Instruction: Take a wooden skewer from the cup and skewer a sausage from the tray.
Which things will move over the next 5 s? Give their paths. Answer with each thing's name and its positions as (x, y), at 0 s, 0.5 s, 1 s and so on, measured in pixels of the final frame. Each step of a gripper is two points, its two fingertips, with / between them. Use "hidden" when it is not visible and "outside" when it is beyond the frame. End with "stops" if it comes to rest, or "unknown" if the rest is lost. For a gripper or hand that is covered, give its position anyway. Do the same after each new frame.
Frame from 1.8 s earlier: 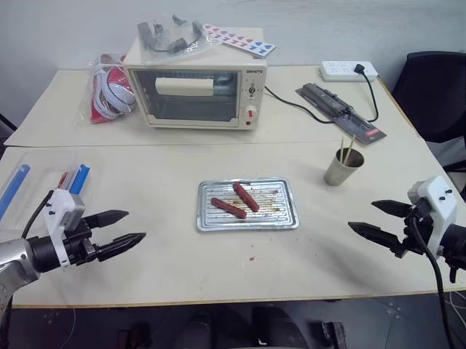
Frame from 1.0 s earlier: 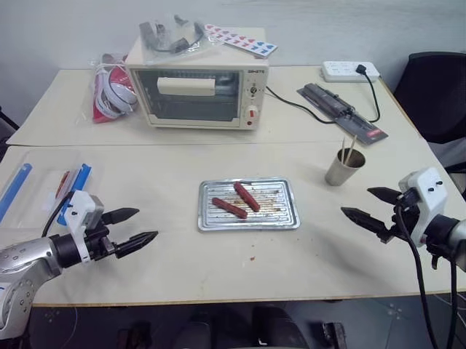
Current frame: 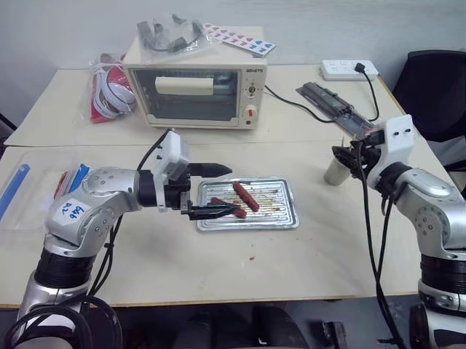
wooden skewer: (341, 157) (341, 157) (340, 157) (324, 135) (290, 137) (267, 151) (255, 155) (244, 156) (245, 150) stops
left gripper: (233, 171)/(240, 207) (234, 170)/(242, 206) (235, 170)/(243, 206) (225, 164)/(240, 194) (224, 158)/(244, 184) (231, 157)/(253, 183) (237, 157)/(259, 185) (235, 153)/(260, 178) (229, 151)/(249, 165) (238, 150)/(252, 160) (240, 148)/(249, 153)
right gripper: (351, 142)/(332, 148) (348, 142)/(332, 145) (342, 139)/(335, 141) (331, 102)/(328, 105) (301, 101)/(298, 105) (278, 120)/(275, 123) (266, 124)/(263, 127) (257, 125)/(254, 128) (261, 118)/(258, 121) stops

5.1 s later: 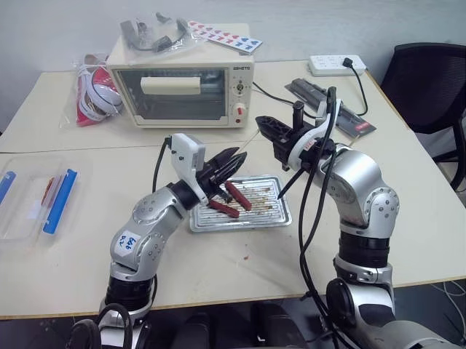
wooden skewer: (242, 147) (243, 145) (242, 145) (242, 145) (240, 139) (221, 146) (176, 173) (158, 184) (158, 180) (161, 178) (162, 176)
left gripper: (240, 148)/(248, 152) (242, 144)/(249, 148) (242, 142)/(248, 145) (242, 139)/(247, 142) (239, 135)/(243, 137) (217, 145)/(220, 147) (168, 173)/(171, 175) (149, 183)/(151, 186) (149, 178)/(151, 181) (153, 177)/(155, 180) (154, 174)/(156, 177)
right gripper: (258, 117)/(256, 119) (258, 115)/(256, 118) (258, 115)/(256, 118) (258, 116)/(256, 118) (256, 114)/(256, 122) (254, 127)/(256, 142) (252, 165)/(245, 176) (248, 183)/(240, 195) (247, 189)/(238, 201) (247, 192)/(238, 203) (246, 194)/(240, 202)

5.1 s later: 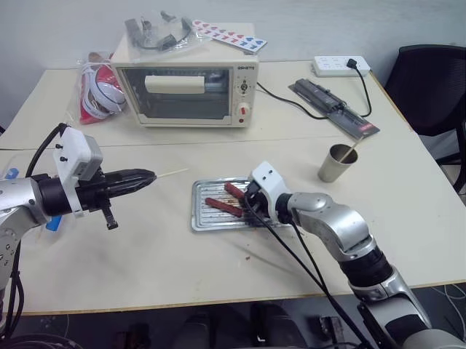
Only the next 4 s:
wooden skewer: (162, 175) (173, 188) (203, 201) (212, 202) (219, 201) (226, 200) (204, 203) (129, 174) hidden
red sausage: (240, 195) (261, 193) (263, 205) (259, 204) (256, 203) (253, 202) (231, 201) (151, 159) (25, 170)
left gripper: (154, 174)/(157, 177) (167, 185)/(169, 189) (193, 198)/(193, 202) (201, 197)/(202, 202) (209, 196)/(209, 201) (217, 196)/(217, 201) (194, 200)/(195, 204) (120, 177)/(123, 181) outside
right gripper: (245, 195)/(240, 201) (272, 188)/(267, 198) (273, 199)/(272, 212) (269, 199)/(267, 211) (266, 198)/(264, 211) (263, 197)/(261, 210) (269, 167)/(268, 184) (256, 149)/(253, 178) (245, 146)/(242, 181)

